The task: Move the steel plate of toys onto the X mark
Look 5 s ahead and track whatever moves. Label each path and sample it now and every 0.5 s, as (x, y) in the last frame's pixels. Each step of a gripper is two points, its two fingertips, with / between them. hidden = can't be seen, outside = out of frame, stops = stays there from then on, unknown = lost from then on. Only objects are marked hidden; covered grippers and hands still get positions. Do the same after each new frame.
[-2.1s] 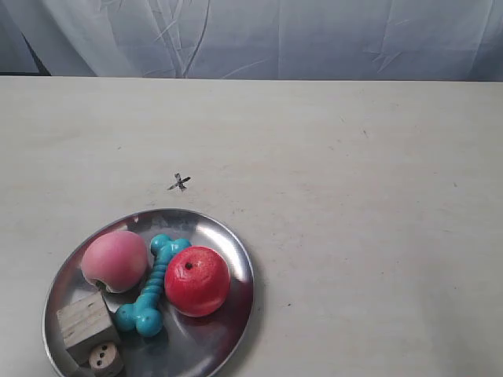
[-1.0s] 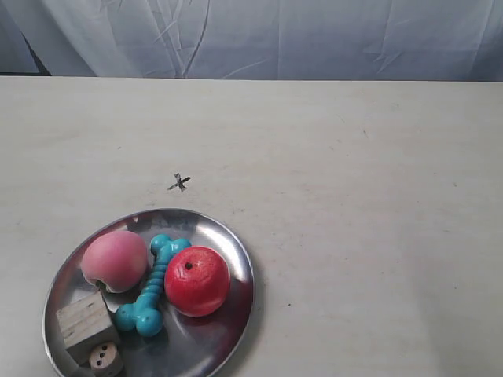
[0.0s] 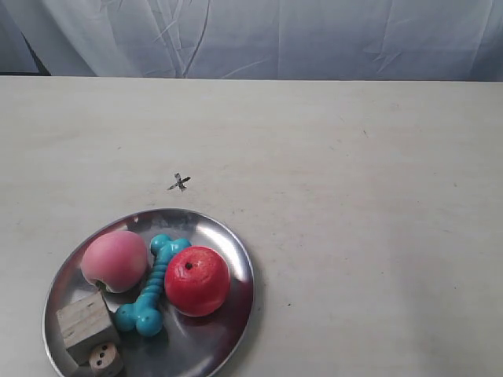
robot's left gripper: outside outside (22, 259)/(23, 259) (47, 298)/(47, 297) (44, 289)/(44, 289) (25, 294)/(48, 275) (35, 307)/(61, 289) (43, 304)/(69, 286) (46, 303)/(68, 288) (47, 302)/(68, 288) (54, 305)/(64, 298)
robot's right gripper: outside (392, 230)/(393, 230) (325, 283)/(325, 283) (317, 281)/(317, 281) (308, 279)/(326, 280) (308, 279)/(326, 280) (301, 285)/(319, 285) (290, 278)/(309, 282) (247, 306)/(267, 312) (233, 309)/(250, 313) (242, 306)/(245, 307)

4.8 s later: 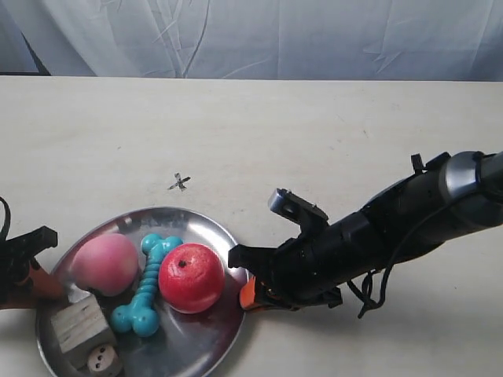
round steel plate: (142, 296) (145, 297) (141, 282) (148, 239) (155, 196) (167, 193) (172, 200) (170, 196) (168, 195) (166, 200) (167, 200)
pink toy peach: (105, 264) (108, 263) (100, 247) (111, 204) (123, 160) (138, 160) (144, 166) (142, 161) (134, 165) (129, 167) (128, 168)
red toy apple: (192, 277) (195, 276) (186, 246) (193, 210) (200, 174) (207, 170) (211, 180) (206, 175) (203, 176) (202, 181) (201, 182)
teal toy bone: (148, 284) (151, 284) (144, 262) (152, 222) (160, 181) (171, 180) (175, 187) (172, 184) (170, 182) (167, 188) (167, 188)
wooden cube: (83, 330) (87, 330) (87, 310) (97, 262) (107, 213) (121, 207) (126, 212) (123, 209) (119, 212) (115, 207) (115, 207)
small wooden die: (105, 361) (109, 361) (114, 335) (121, 287) (128, 239) (139, 230) (143, 235) (139, 233) (136, 237) (123, 234) (123, 234)
robot's left gripper: (49, 304)/(63, 295) (55, 305)/(63, 299) (55, 295)/(61, 291) (58, 255)/(63, 251) (79, 193)/(83, 190) (101, 193)/(105, 191) (105, 194)/(109, 193) (102, 195)/(122, 186) (94, 189)/(111, 185) (92, 185)/(108, 181) (73, 118)/(73, 118)
robot's right gripper: (241, 306)/(244, 307) (242, 302)/(244, 303) (231, 260)/(233, 261) (226, 227)/(228, 228) (240, 196)/(241, 197) (242, 194)/(243, 194) (246, 205)/(247, 205) (225, 201)/(251, 212) (234, 199)/(255, 204) (252, 207)/(273, 210) (284, 164)/(285, 164)

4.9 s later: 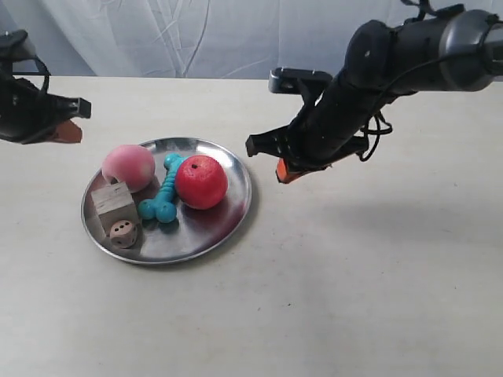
robot's left gripper: (81, 136)/(81, 136) outside outside outside outside outside outside outside outside outside outside
robot's right gripper: (280, 178)/(284, 178) (338, 114)/(339, 114) (433, 95)/(433, 95) (453, 100)/(454, 100) outside outside outside stops

